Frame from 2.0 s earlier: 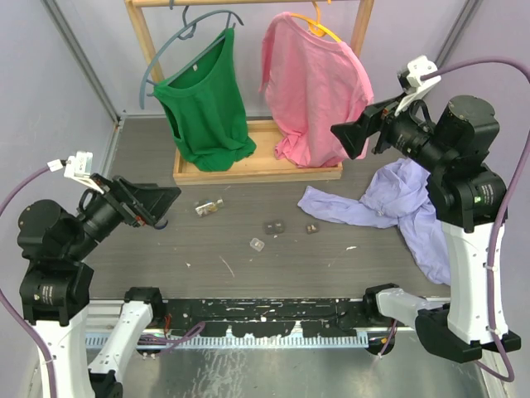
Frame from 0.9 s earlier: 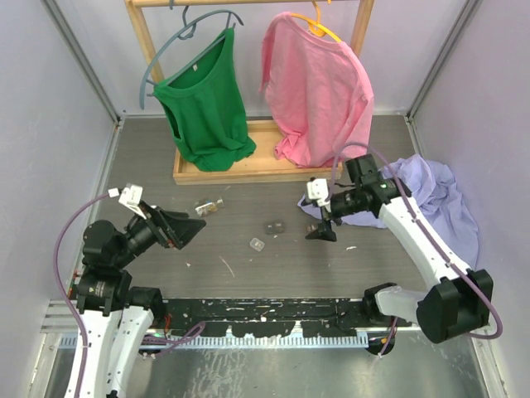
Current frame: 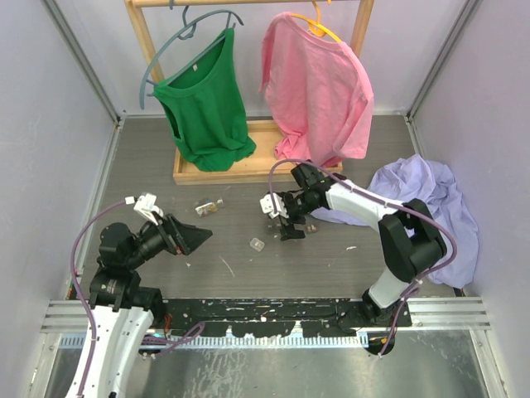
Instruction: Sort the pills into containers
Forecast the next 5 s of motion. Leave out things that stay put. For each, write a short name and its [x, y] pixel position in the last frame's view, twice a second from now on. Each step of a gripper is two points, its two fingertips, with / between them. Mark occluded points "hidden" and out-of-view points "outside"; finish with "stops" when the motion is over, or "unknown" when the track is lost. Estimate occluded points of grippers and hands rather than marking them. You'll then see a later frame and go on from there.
robot's left gripper: [196, 228]/[211, 230] [203, 229]/[218, 233] [203, 228]/[218, 232] [203, 228]/[218, 232] [207, 228]/[221, 232] [221, 230]/[235, 230] [233, 232]/[244, 225] [250, 230]/[265, 223] [257, 226]/[270, 221] [258, 222]/[271, 216] [259, 220]/[270, 216]
robot's right gripper: [281, 239]/[273, 214] [274, 238]/[268, 217] [271, 237]/[267, 220] [270, 235]/[267, 223] [269, 235]/[268, 223] [265, 227]/[270, 218] [258, 219]/[265, 216] [257, 217]/[265, 215] [257, 214]/[264, 213] stops

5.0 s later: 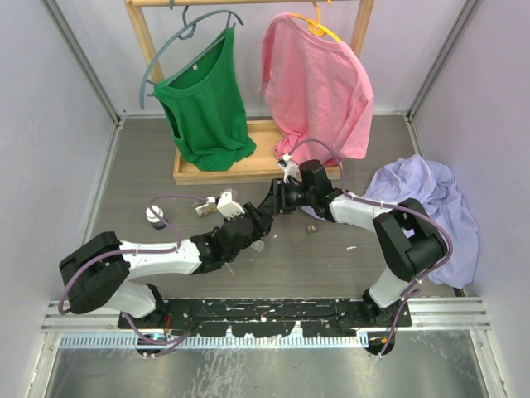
dark translucent pill box: hidden hidden [257, 212] [254, 211] [255, 211] [257, 214] [261, 216] [271, 218] [277, 221] stops
robot's left gripper: [259, 220]/[270, 216] [259, 219]/[265, 217] [256, 218]/[261, 216] [247, 222]/[251, 220] [248, 222]/[253, 221] [250, 224]/[255, 222] [251, 224]/[254, 222] [272, 224]/[275, 221] [278, 230]/[281, 226] [276, 239]/[283, 230] [270, 238]/[281, 231]
robot's right gripper: [256, 212]/[263, 211] [256, 211]/[263, 209] [256, 208]/[262, 208] [261, 207]/[267, 207] [267, 208]/[271, 207] [268, 207]/[274, 205] [279, 203]/[286, 191] [288, 205]/[297, 192] [292, 205]/[301, 192] [292, 207]/[301, 194] [293, 210]/[301, 199]

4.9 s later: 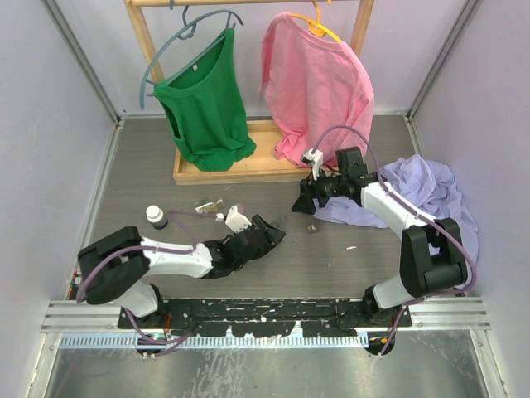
robot's left gripper: [272, 240]/[283, 232] [243, 236]/[259, 235] [229, 243]/[245, 243] [224, 242]/[240, 241] [216, 240]/[241, 242] [189, 196]/[218, 192] [170, 196]/[199, 207] [192, 193]/[212, 213] [200, 191]/[215, 212] [160, 191]/[186, 200] [139, 210]/[164, 202]
robot's right gripper: [293, 209]/[301, 197] [291, 215]/[296, 208] [290, 222]/[292, 219] [285, 217]/[287, 215] [279, 219]/[281, 215] [278, 232]/[274, 206] [285, 247]/[274, 220] stops

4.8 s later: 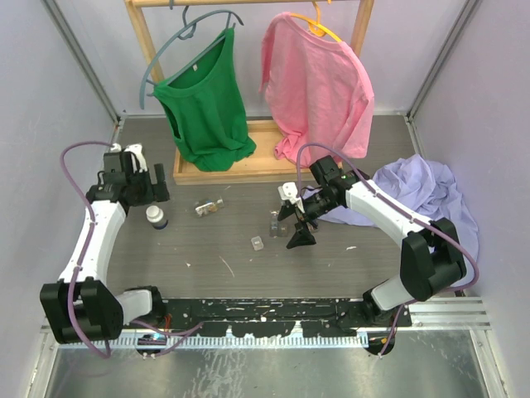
white-capped pill bottle: [157, 217] [157, 217] [157, 217] [170, 224] [184, 230] [200, 240] [218, 245] [233, 245] [250, 247] [259, 244] [262, 242]
robot's left gripper: [139, 200]/[168, 194] [145, 217]/[164, 210] [146, 218]/[163, 212] [146, 215]/[160, 210] [150, 215]/[161, 210] [188, 238]/[198, 234] [207, 245]/[216, 241] [218, 244]/[227, 242] [234, 245]/[243, 244] [242, 242]/[251, 241] [248, 239]/[256, 238]
robot's right gripper: [287, 247]/[278, 220] [287, 247]/[278, 221] [287, 248]/[278, 222] [287, 248]/[278, 222] [286, 248]/[277, 223] [287, 248]/[276, 222] [289, 251]/[276, 227] [288, 246]/[278, 223] [276, 244]/[268, 220] [273, 246]/[268, 220] [271, 252]/[265, 225]

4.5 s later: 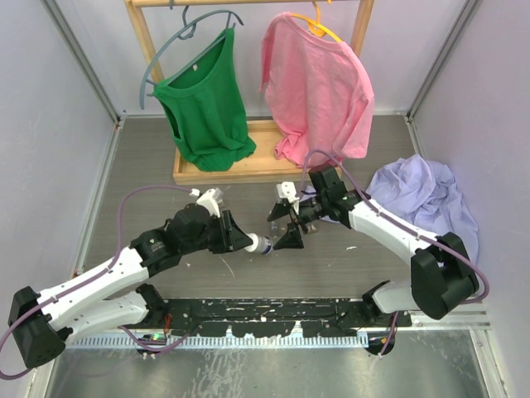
white-capped pill bottle: [259, 244] [262, 242] [265, 240] [268, 238] stops
robot's left gripper: [242, 242]/[251, 241] [249, 239]/[257, 238] [252, 237]/[260, 237] [254, 236]/[262, 235] [256, 235]/[263, 234] [247, 229]/[263, 234] [243, 224]/[255, 256] [258, 224]/[267, 252] [261, 229]/[268, 248] [264, 232]/[269, 248] [260, 234]/[265, 241]
robot's right gripper: [273, 247]/[267, 221] [271, 252]/[264, 225] [268, 254]/[261, 229] [267, 255]/[260, 231] [265, 251]/[261, 234] [266, 250]/[260, 233] [273, 254]/[265, 238] stops

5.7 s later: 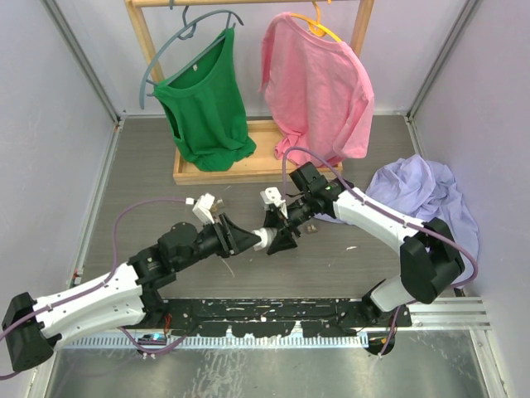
white-capped pill bottle: [268, 237] [269, 236] [273, 239] [276, 237] [280, 235] stops
robot's left gripper: [252, 238]/[259, 236] [230, 235]/[246, 245] [239, 231]/[253, 260] [244, 226]/[257, 257] [247, 227]/[259, 256] [246, 226]/[259, 254] [243, 228]/[257, 256] [255, 221]/[266, 252] [271, 231]/[277, 251] [271, 229]/[277, 248] [268, 235]/[275, 242]
robot's right gripper: [268, 251]/[261, 236] [271, 251]/[265, 236] [275, 254]/[268, 239] [279, 251]/[272, 236] stops

